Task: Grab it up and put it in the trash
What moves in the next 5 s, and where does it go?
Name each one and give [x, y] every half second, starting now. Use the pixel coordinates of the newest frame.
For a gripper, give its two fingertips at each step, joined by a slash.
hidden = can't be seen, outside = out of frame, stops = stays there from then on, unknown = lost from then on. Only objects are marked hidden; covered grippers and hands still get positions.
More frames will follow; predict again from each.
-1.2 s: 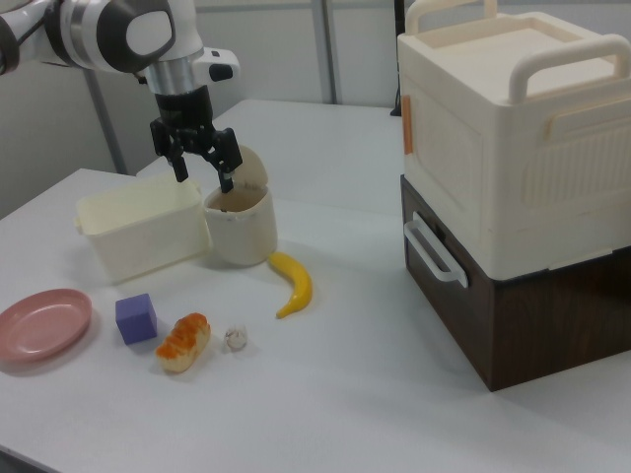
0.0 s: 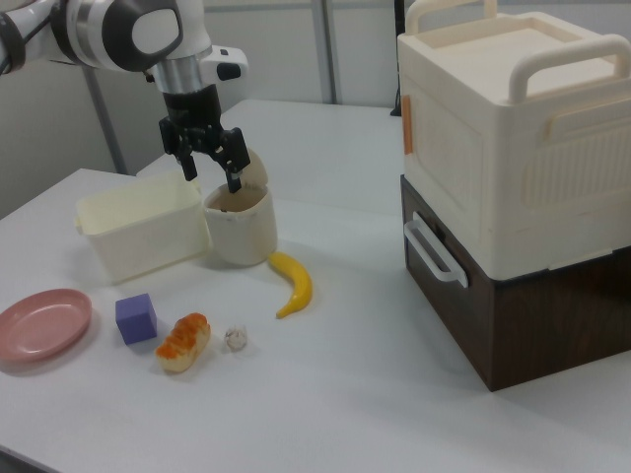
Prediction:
gripper: [235, 190]/[195, 179] [235, 190]/[195, 179] [234, 194]/[194, 183] [217, 232]/[177, 222] [226, 270]/[187, 261] [244, 308]/[206, 300] [250, 322]/[216, 314] [249, 330]/[224, 325] [248, 333]/[229, 329] [243, 333]/[234, 331] [244, 328]/[238, 328]

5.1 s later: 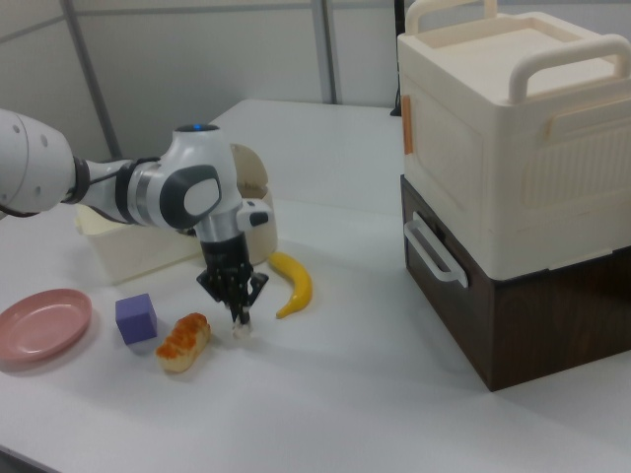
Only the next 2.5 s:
gripper: [246, 321]/[240, 321] [247, 251]/[242, 250] [242, 194]/[237, 194] [255, 183]/[233, 177] [250, 190]/[215, 179] [217, 205]/[178, 196]

